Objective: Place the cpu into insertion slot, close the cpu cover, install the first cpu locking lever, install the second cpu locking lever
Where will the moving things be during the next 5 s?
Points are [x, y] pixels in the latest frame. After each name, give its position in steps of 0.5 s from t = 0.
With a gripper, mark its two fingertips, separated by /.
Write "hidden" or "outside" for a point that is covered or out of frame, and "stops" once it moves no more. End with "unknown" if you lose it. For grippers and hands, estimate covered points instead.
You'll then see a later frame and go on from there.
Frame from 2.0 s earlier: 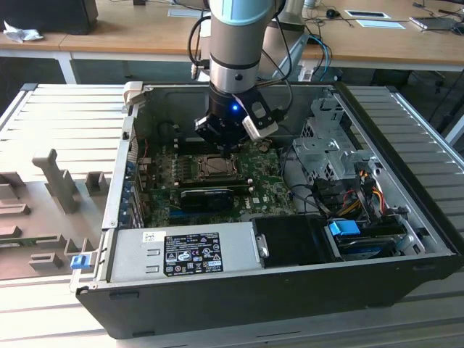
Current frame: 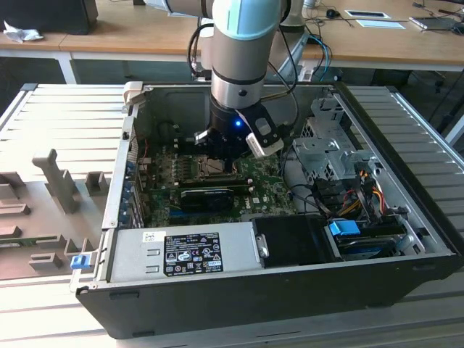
metal cpu locking lever: [230, 167] [225, 169] [222, 171] [220, 172] [219, 174] [218, 175] stops
gripper: [230, 176]/[230, 176] [222, 178]/[221, 178] [213, 180]/[213, 180] [210, 181]/[210, 182] [207, 185]/[207, 185] [202, 185]/[201, 185] [202, 185]/[201, 185] [201, 185]/[201, 185] [200, 184]/[200, 184] [200, 177]/[200, 177] [200, 174]/[200, 174]

